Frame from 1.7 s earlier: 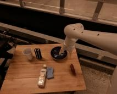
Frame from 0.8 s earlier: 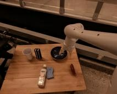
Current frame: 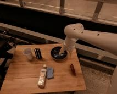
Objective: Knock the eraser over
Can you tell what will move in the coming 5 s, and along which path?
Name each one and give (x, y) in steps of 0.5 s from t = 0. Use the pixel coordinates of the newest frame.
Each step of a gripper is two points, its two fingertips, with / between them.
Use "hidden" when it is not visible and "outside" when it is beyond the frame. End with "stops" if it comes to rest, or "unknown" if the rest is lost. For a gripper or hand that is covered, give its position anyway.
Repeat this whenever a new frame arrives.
robot's right gripper: (60, 54)/(71, 58) (62, 55)/(68, 57) (64, 56)/(65, 56) (62, 55)/(63, 55) (60, 54)/(61, 54) (59, 53)/(60, 54) (59, 53)/(60, 53) (58, 53)/(59, 53) (58, 53)/(59, 53) (57, 53)/(58, 53) (57, 53)/(58, 53)

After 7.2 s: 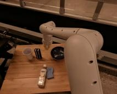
robot's right gripper: (47, 50)/(48, 50) (47, 50)/(47, 50) (47, 50)/(48, 51) (45, 49)/(46, 49) (45, 48)/(46, 48) (45, 49)/(45, 49) (45, 49)/(46, 49) (45, 49)/(46, 49) (44, 51)/(44, 51) (41, 51)/(43, 51) (43, 51)/(44, 51)

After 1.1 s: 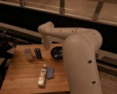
robot's right gripper: (47, 50)/(48, 50) (45, 49)/(46, 49) (45, 48)/(45, 48) (45, 48)/(46, 48) (45, 49)/(45, 49) (45, 49)/(46, 49) (43, 51)/(44, 51) (41, 51)/(43, 51) (43, 51)/(44, 51) stops

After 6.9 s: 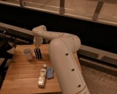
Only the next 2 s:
black eraser with white stripes: (38, 54) (38, 54) (39, 53) (42, 53) (44, 56)
robot's right gripper: (37, 48)/(38, 48) (32, 51)/(33, 50) (35, 49)/(35, 49) (37, 49)/(37, 49) (37, 49)/(38, 49)

